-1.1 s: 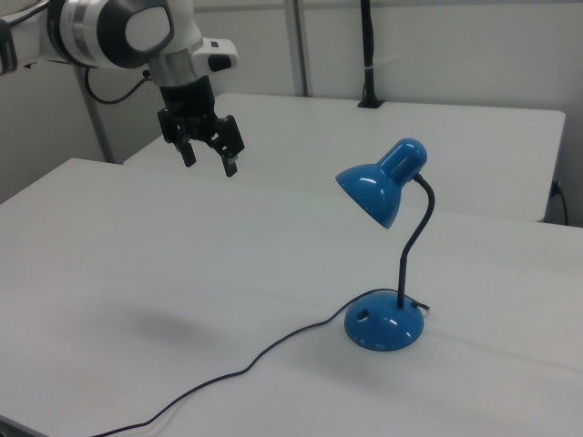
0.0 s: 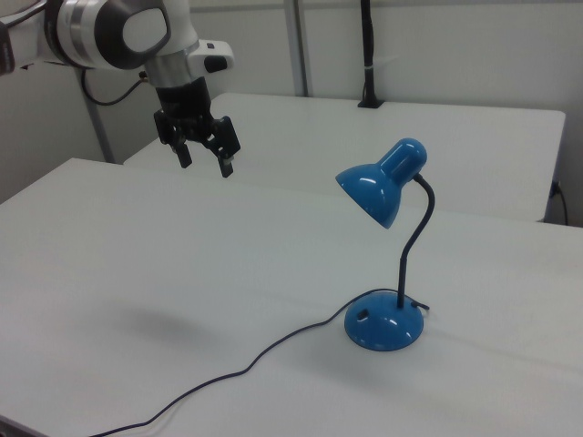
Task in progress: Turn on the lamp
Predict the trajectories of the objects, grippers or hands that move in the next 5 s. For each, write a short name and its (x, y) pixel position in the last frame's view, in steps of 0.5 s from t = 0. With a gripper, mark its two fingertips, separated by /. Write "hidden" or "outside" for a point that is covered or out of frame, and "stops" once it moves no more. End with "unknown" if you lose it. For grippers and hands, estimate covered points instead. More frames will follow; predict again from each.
gripper: (227, 175)/(189, 167) (226, 179)/(187, 171) (247, 200)/(201, 200) (268, 253)/(245, 251) (299, 285)/(299, 285) (328, 294)/(328, 294) (346, 298)/(346, 298) (363, 302)/(363, 301) (367, 309)/(367, 308) stops

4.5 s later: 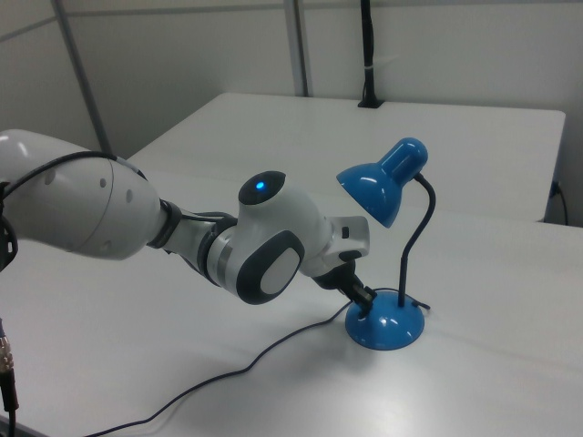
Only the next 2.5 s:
gripper: (369, 308)/(369, 307) (372, 310)/(371, 309) (342, 297)/(342, 297) (272, 292)/(259, 287) (227, 217)/(191, 211) (229, 191)/(193, 175)

